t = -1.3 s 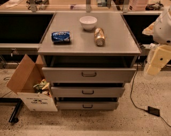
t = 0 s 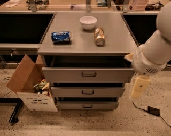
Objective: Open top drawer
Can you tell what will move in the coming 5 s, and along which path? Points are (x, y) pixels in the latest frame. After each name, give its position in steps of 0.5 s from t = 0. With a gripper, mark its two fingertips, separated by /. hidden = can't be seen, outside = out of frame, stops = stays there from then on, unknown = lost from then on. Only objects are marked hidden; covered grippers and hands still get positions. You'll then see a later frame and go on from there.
gray drawer with black handle: (89, 70) (89, 70) (89, 70) (89, 70) (89, 70) (89, 70) (89, 70) (89, 73) (89, 82) stops
robot gripper: (125, 57)/(133, 99) (116, 70)/(125, 109) (113, 70)/(122, 107) (111, 65)/(121, 97) (110, 63)/(119, 91) (109, 63)/(117, 89) (109, 66)/(115, 87) (111, 75)/(114, 86) (112, 90)/(116, 96) (112, 91)/(116, 98) (112, 91)/(116, 98)

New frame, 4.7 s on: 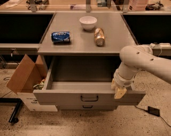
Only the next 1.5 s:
robot gripper: (112, 91)/(116, 98) (112, 91)/(116, 98) (112, 91)/(116, 98) (109, 82)/(119, 103)

